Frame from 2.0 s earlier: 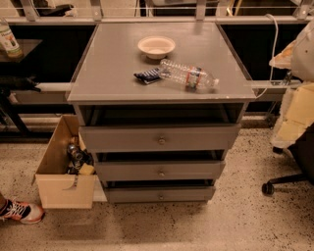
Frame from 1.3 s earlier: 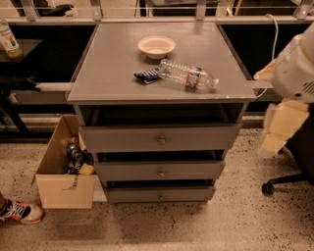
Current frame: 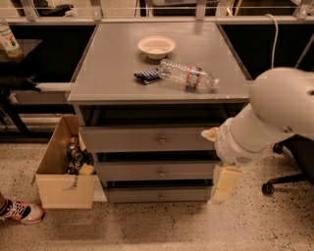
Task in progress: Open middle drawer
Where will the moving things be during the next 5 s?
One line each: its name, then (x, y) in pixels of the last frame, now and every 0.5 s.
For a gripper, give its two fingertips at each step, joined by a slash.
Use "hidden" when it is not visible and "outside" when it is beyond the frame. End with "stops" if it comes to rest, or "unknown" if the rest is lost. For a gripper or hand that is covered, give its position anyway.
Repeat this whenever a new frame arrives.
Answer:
robot gripper: (202, 134)/(214, 202) (193, 152)/(209, 215) (190, 166)/(205, 225) (190, 174)/(199, 229) (190, 175)/(195, 228) (188, 174)/(192, 224) (181, 169)/(188, 218) (177, 165)/(185, 211) (178, 161)/(182, 204) (181, 155)/(180, 197) (181, 152)/(179, 192)

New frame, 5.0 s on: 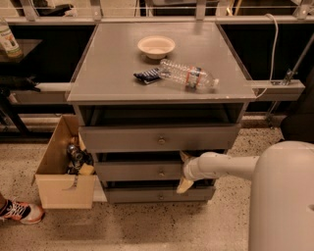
robot gripper: (181, 152)/(179, 192) (179, 156)/(177, 184) (177, 160)/(176, 176) (177, 161)/(176, 176) (177, 161)/(176, 176) (177, 161)/(175, 178) (176, 162)/(175, 183) (176, 154)/(176, 195) (177, 155)/(177, 196) (174, 160)/(176, 200) (173, 165)/(173, 198)

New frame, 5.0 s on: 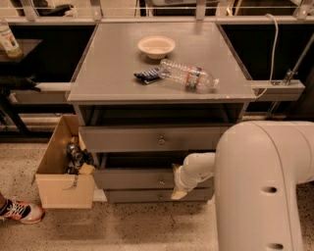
gray drawer with round knob: (160, 173) (160, 175) (160, 176) (160, 177) (160, 178) (160, 178) (160, 178) (160, 180) stops
robot gripper: (173, 165)/(173, 198) (173, 169)/(172, 189) (173, 171)/(172, 187) (172, 173)/(172, 188) (172, 174)/(172, 189) (172, 174)/(172, 189) (172, 175)/(171, 189) (170, 169)/(174, 205) (169, 169)/(175, 212) (163, 176)/(170, 217) (162, 181)/(164, 212)

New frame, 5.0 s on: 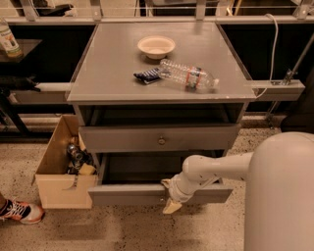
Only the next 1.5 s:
gray drawer with round knob: (160, 181) (161, 189) stops
robot gripper: (162, 181)/(164, 212) (162, 197)/(163, 211) (160, 196)/(164, 218) (158, 191)/(164, 222)

